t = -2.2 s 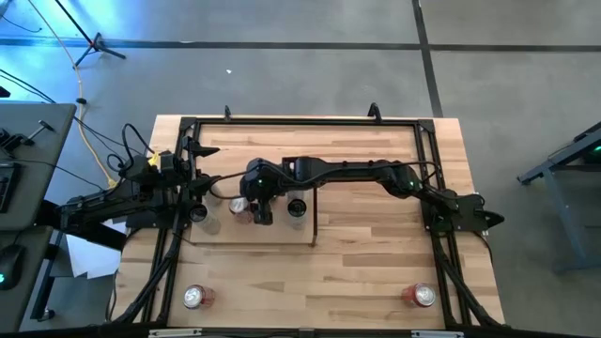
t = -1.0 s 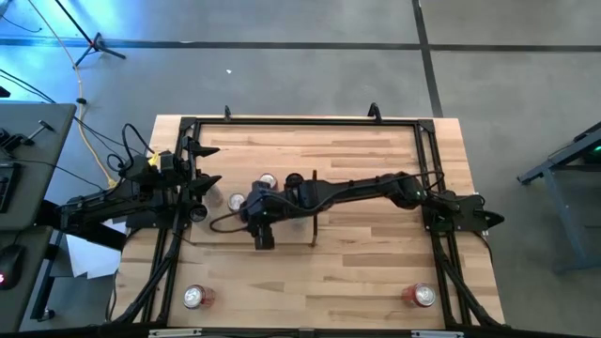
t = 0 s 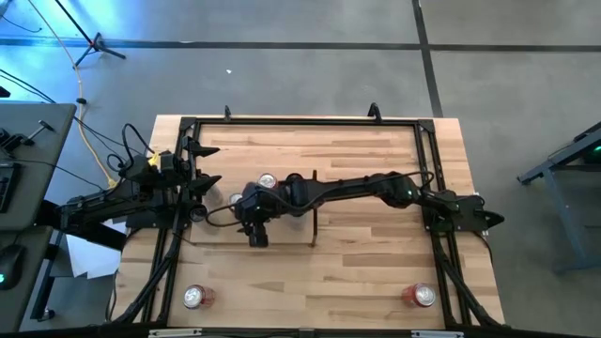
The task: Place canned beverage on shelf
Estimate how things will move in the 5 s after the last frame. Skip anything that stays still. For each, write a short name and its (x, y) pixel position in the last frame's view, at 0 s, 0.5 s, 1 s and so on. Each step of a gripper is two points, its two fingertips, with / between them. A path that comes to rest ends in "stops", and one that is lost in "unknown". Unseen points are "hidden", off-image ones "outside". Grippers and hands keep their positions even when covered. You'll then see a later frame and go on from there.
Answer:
red soda can: (240, 207) (239, 201) (238, 197) (237, 194) (236, 190) stops
robot's right gripper: (238, 229)/(238, 215) (238, 219)/(238, 206) (238, 212)/(239, 198) (237, 205)/(238, 191) (236, 206)/(237, 192) (241, 219)/(242, 204) (278, 236)/(285, 221) (322, 265)/(334, 254) (363, 291)/(375, 283) (390, 306)/(404, 299) (413, 320)/(429, 316)

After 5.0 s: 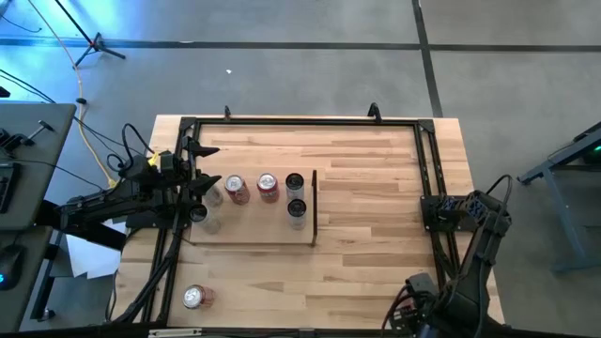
red soda can: (419, 296) (419, 296) (419, 296) (419, 295) (419, 294) (418, 292) (418, 292) (415, 290) (395, 282) hidden hidden
robot's right gripper: (413, 320)/(429, 316) (417, 320)/(433, 317) (416, 308)/(437, 304) (415, 305)/(442, 298) (411, 302)/(440, 294) (409, 300)/(435, 292) (406, 304)/(430, 296) (401, 298)/(419, 292) (380, 294)/(397, 290) (352, 289)/(369, 283) (328, 281)/(345, 270)

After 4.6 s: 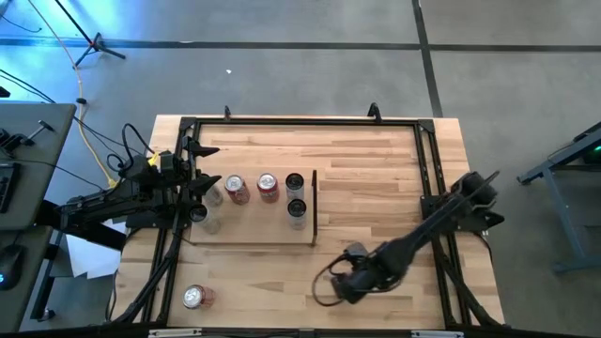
robot's right gripper: (346, 286)/(363, 279) (322, 278)/(339, 267) (300, 274)/(316, 262) (296, 281)/(311, 269) (298, 276)/(311, 263) (298, 275)/(312, 261) (293, 274)/(309, 261) (293, 274)/(310, 263) (291, 277)/(312, 263) (300, 281)/(321, 266) (337, 283)/(355, 260)

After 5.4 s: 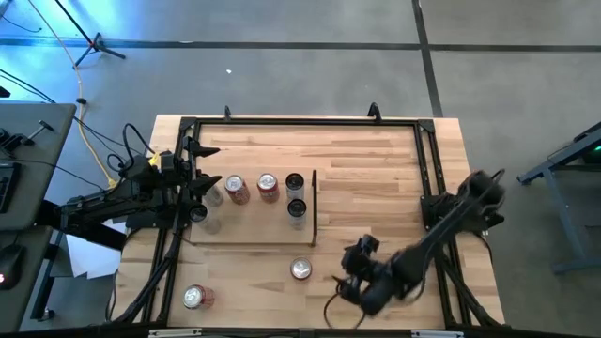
robot's left gripper: (220, 151)/(221, 174) (220, 151)/(221, 174) (220, 151)/(221, 174) (220, 151)/(221, 174) (220, 151)/(221, 174) (220, 151)/(221, 174) (220, 151)/(221, 174) (225, 152)/(225, 171) (249, 164)/(248, 188) (255, 196)/(263, 222) (261, 236)/(274, 260)
robot's right gripper: (333, 275)/(344, 249) (342, 237)/(342, 211) (359, 206)/(361, 183) (362, 184)/(366, 163) (366, 165)/(376, 148) stops

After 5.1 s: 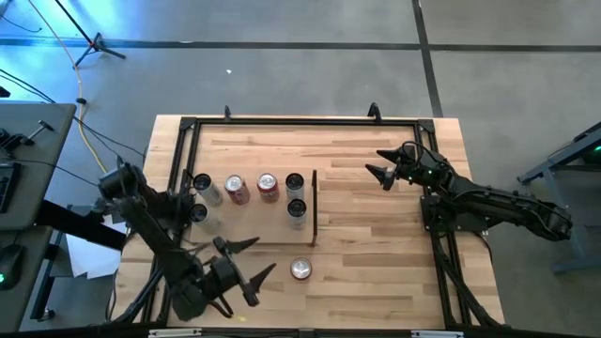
red soda can: (300, 269) (300, 269) (300, 269) (300, 269) (300, 269) (300, 269) (300, 269) (300, 269) (292, 272) (281, 278) (269, 285)
robot's left gripper: (260, 239)/(275, 262) (269, 244)/(282, 268) (289, 253)/(297, 279) (306, 268)/(305, 295) (296, 256)/(296, 282) (298, 250)/(296, 273) (304, 256)/(300, 279) (305, 259)/(303, 280) (291, 267)/(287, 284) (270, 265)/(261, 280) (272, 277)/(259, 289)

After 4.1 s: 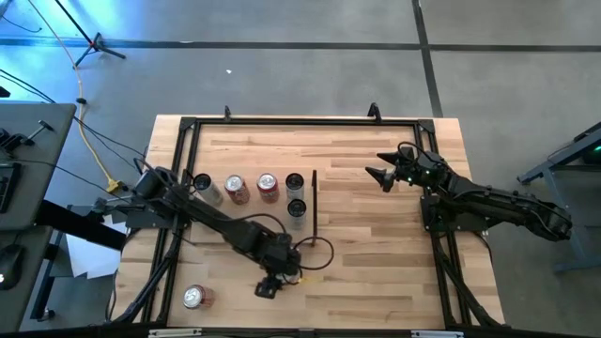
red soda can: (290, 272) (278, 279) (267, 286) (263, 287) (265, 284) (267, 284) stops
robot's left gripper: (286, 266)/(282, 283) (269, 267)/(258, 281) (272, 282)/(259, 294) (272, 282)/(258, 296) (273, 285)/(259, 299) (273, 284)/(259, 298) (279, 275)/(262, 295) (277, 277)/(264, 304) (265, 269)/(274, 298) (268, 269)/(282, 293) (272, 267)/(287, 288)

